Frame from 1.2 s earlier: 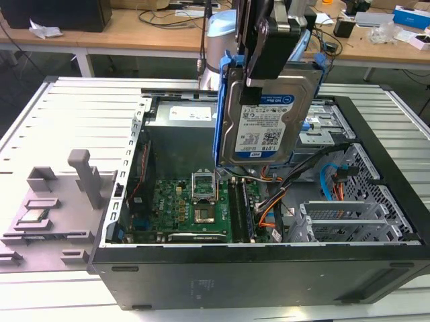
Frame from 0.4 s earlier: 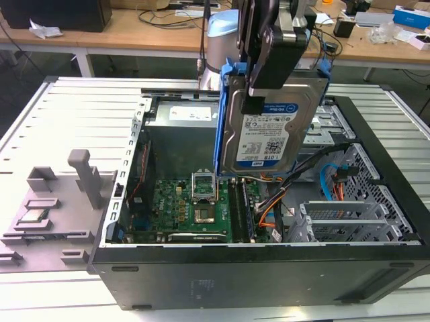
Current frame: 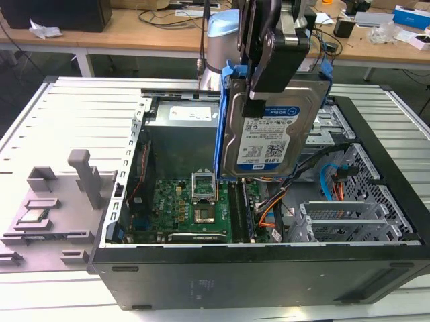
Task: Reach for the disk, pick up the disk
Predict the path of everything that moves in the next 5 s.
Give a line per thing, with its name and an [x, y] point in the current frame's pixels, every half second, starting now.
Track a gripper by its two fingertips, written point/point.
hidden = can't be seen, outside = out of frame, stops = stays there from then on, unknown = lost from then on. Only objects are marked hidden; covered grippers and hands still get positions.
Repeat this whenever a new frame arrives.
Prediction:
hard disk in blue caddy: [267, 127] [270, 133] [272, 138] [274, 143] [284, 149] [294, 156] [303, 162] [313, 168] [328, 170] [343, 170] [359, 170]
black robot gripper: [253, 116]/[251, 107] [254, 122]/[253, 114] [255, 128]/[254, 119] [257, 134]/[255, 125] [267, 141]/[265, 132] [277, 149]/[275, 139] [287, 156]/[285, 146] [298, 164]/[294, 154] [315, 165]/[311, 155] [334, 165]/[330, 155] [353, 165]/[348, 155]

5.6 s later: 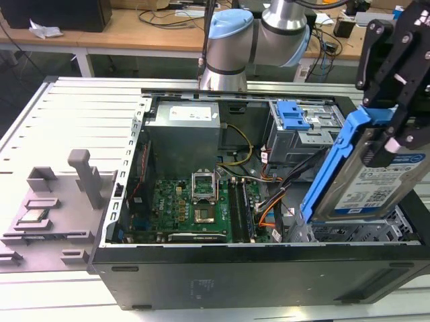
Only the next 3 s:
hard disk in blue caddy: [378, 170] [386, 170] [394, 170] [400, 170] [396, 172] [390, 172] [385, 171]
black robot gripper: [376, 165]/[370, 155] [386, 165]/[379, 155] [395, 165]/[388, 155] [402, 166]/[395, 156] [397, 168]/[391, 158] [391, 168]/[385, 158] [385, 167]/[379, 157]

